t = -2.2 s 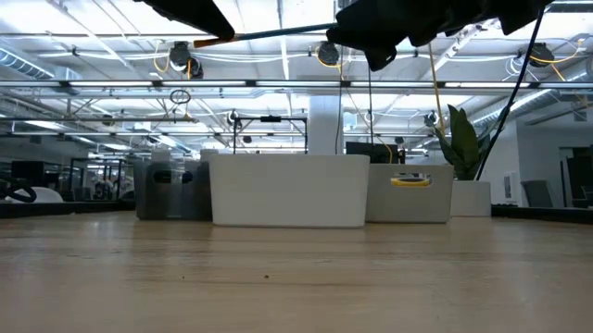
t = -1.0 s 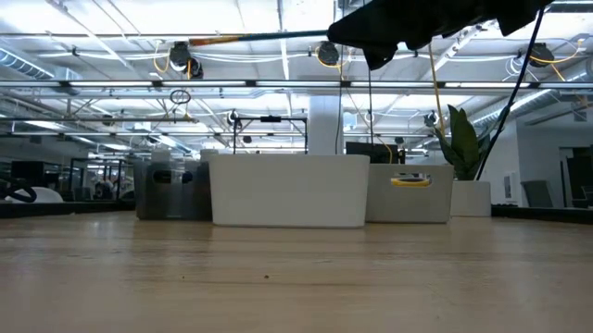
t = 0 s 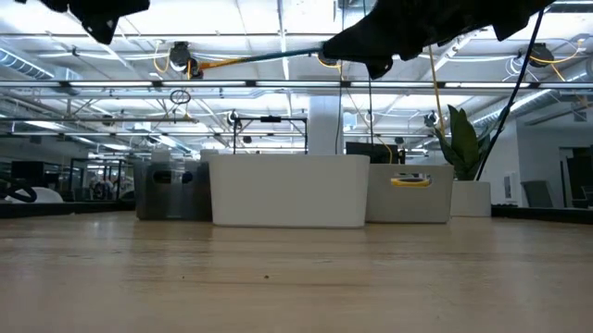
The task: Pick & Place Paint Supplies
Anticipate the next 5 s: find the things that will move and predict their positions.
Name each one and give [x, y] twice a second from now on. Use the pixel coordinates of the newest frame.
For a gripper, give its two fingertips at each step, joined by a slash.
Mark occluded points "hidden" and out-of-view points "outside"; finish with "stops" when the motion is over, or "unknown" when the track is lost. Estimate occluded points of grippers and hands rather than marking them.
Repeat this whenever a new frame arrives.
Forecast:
teal paintbrush with orange bristles: [267, 57] [312, 67] [330, 88] [334, 95] [337, 79] [358, 62] [387, 61] [400, 81] [396, 107] [381, 127] [345, 136]
robot's left gripper: [149, 1]/outside [135, 44]/[126, 32] [135, 49]/[127, 37] stops
robot's right gripper: [328, 48]/[328, 48] [361, 63]/[361, 63] [379, 87]/[379, 87] [380, 90]/[380, 90] [379, 81]/[379, 81] [399, 58]/[399, 58] [436, 67]/[436, 67] [449, 75]/[449, 75] [442, 94]/[442, 94] [426, 110]/[426, 110] [395, 125]/[395, 125]

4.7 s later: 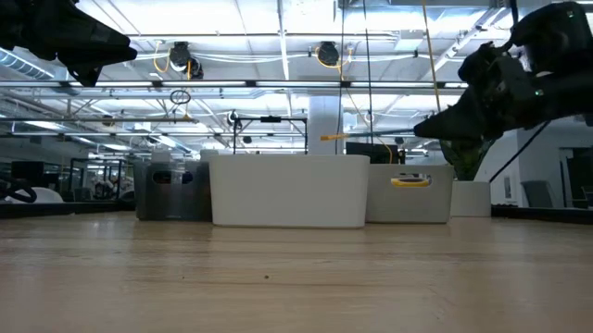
teal paintbrush with orange bristles: [372, 134] [327, 137] hidden hidden hidden hidden hidden hidden hidden hidden hidden
robot's right gripper: [416, 120]/[416, 120] [375, 124]/[375, 124] [340, 129]/[341, 131] [349, 99]/[352, 109] [442, 61]/[436, 74] [475, 82]/[466, 93] [468, 87]/[459, 96] stops

